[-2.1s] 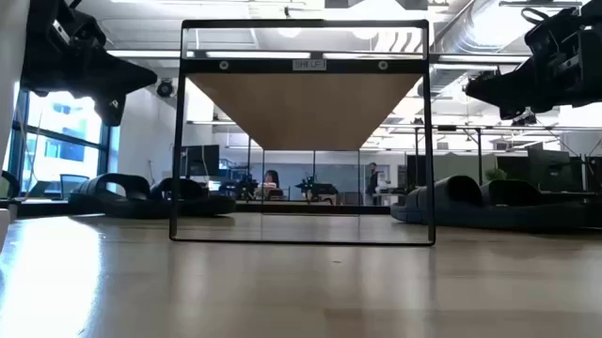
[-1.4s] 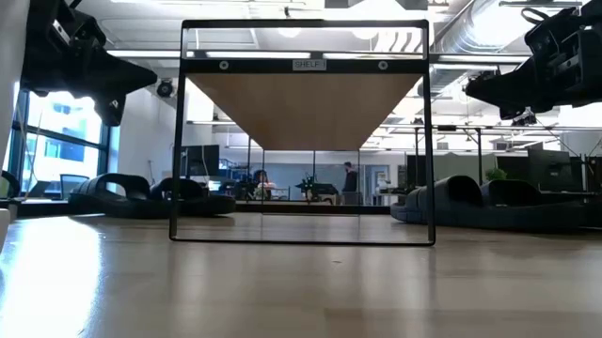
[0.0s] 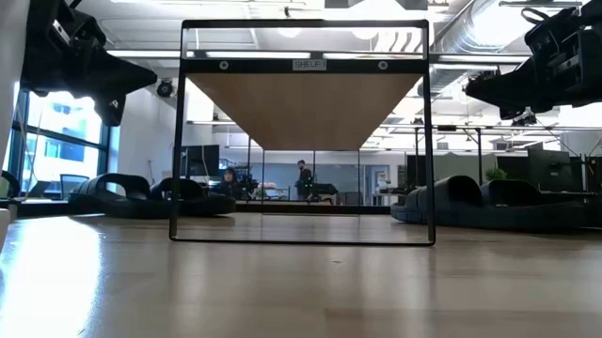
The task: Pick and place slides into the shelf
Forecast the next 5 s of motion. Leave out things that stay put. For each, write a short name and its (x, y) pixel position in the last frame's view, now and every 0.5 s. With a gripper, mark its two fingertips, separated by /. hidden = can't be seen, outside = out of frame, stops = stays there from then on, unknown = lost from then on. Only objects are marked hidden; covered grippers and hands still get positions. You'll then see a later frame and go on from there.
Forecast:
robot's left gripper: (156, 78)/(156, 77) (156, 77)/(156, 77) (156, 31)/(156, 31) outside outside outside outside (165, 15)/(165, 15) (182, 52)/(182, 52) stops
robot's right gripper: (466, 94)/(466, 94) (466, 94)/(466, 94) (464, 94)/(464, 94) outside outside outside (468, 38)/(467, 39) (469, 122)/(456, 117) (465, 169)/(453, 159) (464, 190)/(453, 180) (449, 193)/(446, 186)

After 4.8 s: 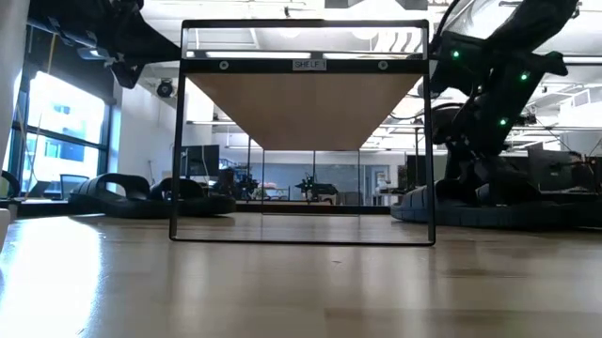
black slide sandal: (455, 206) (446, 192) (458, 93) (353, 0) (339, 32) (325, 57) (311, 70) (296, 82) (288, 88) stops
robot's left gripper: (184, 55)/(184, 55) (183, 54)/(183, 54) (182, 29)/(182, 28) (180, 7)/(180, 7) outside outside outside stops
robot's right gripper: (456, 198)/(449, 186) (438, 174)/(438, 174) (443, 89)/(443, 89) outside (307, 0)/(307, 0) (287, 60)/(287, 60) (294, 68)/(293, 68) (299, 66)/(289, 61) (325, 66)/(315, 61) (439, 74)/(433, 76) (486, 157)/(481, 152)

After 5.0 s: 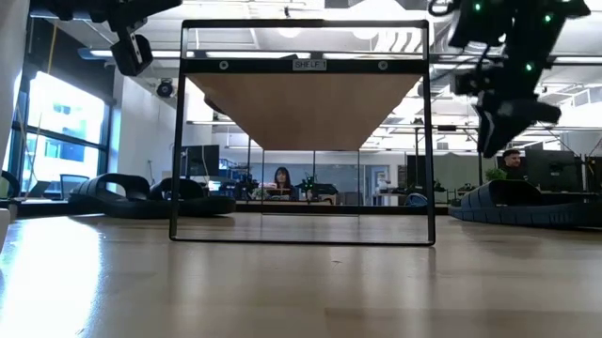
robot's left gripper: (180, 1)/outside (179, 11)/(178, 10) (178, 10)/(178, 10) (176, 19)/(176, 18) (176, 21)/(176, 21) stops
robot's right gripper: (486, 157)/(481, 152) (485, 157)/(481, 153) (498, 131)/(498, 130) (539, 156)/(539, 153) (524, 162)/(526, 157) (517, 188)/(518, 181) (501, 182)/(503, 175) (482, 178)/(482, 171) (489, 181)/(491, 171) (504, 191)/(504, 179) (492, 188)/(493, 175)

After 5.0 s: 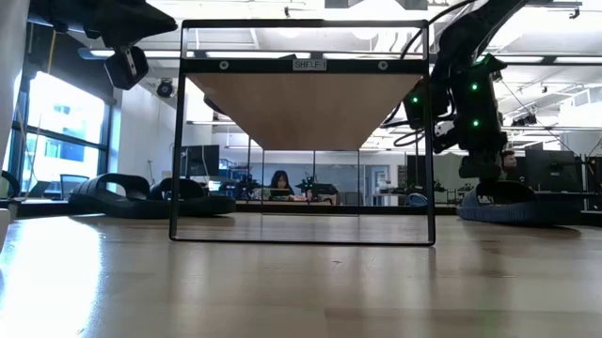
black slide sandal: (517, 206) (514, 206) (517, 201) (515, 132) (417, 22) (349, 15) (321, 62) (312, 89) (312, 91) (314, 93) (317, 95)
robot's left gripper: (175, 25)/(175, 25) (175, 25)/(175, 25) (175, 25)/(175, 25) (175, 25)/(175, 25) (178, 12)/(178, 12) (182, 5)/(182, 4) stops
robot's right gripper: (492, 188)/(493, 175) (496, 192)/(497, 184) (503, 186)/(503, 186) (506, 122)/(506, 121) outside outside (299, 55)/(299, 55) (286, 76)/(286, 76) (289, 86)/(289, 86) (292, 91)/(292, 91) (294, 91)/(289, 87)

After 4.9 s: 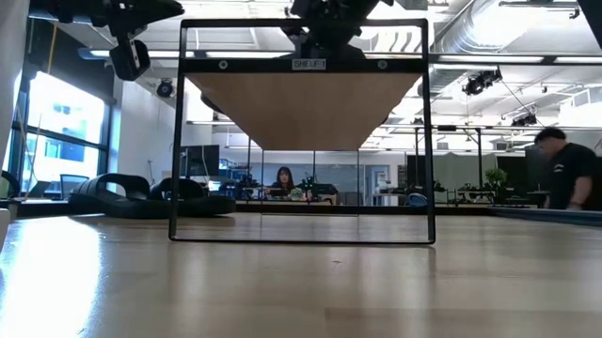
robot's left gripper: (183, 9)/(183, 9) (183, 9)/(183, 9) (183, 9)/(183, 9) (183, 9)/(183, 9) (183, 11)/(182, 10) (183, 37)/(183, 36) (186, 79)/(186, 79) (189, 90)/(190, 90) (197, 107)/(197, 107) (199, 104)/(199, 104) (199, 103)/(199, 102)
robot's right gripper: (294, 91)/(290, 89) (295, 92)/(287, 87) (300, 95)/(293, 91) (304, 92)/(296, 89) (311, 86)/(303, 84) (329, 74)/(322, 73) (389, 30)/(389, 31) (410, 72)/(410, 72) (405, 108)/(405, 108) (392, 114)/(392, 114) (388, 112)/(388, 112)

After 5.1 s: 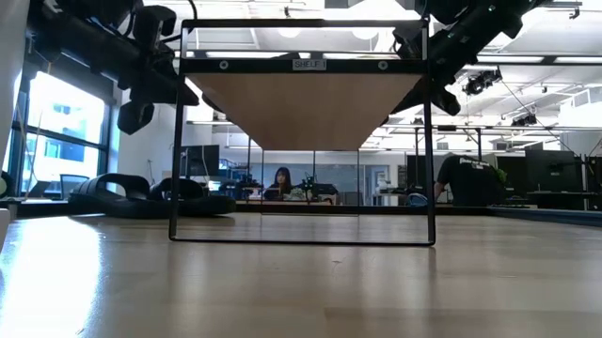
robot's left gripper: (199, 102)/(199, 102) (198, 99)/(198, 98) (190, 94)/(191, 94) (150, 134)/(150, 133) (112, 158)/(112, 158) (96, 170)/(97, 170) (126, 170)/(127, 170) (147, 167)/(147, 167) (146, 167)/(151, 167) (111, 168)/(127, 170) (112, 176)/(124, 182)
robot's right gripper: (388, 112)/(388, 112) (395, 98)/(395, 98) (405, 74)/(405, 74) (405, 67)/(405, 67) (406, 61)/(406, 61) stops

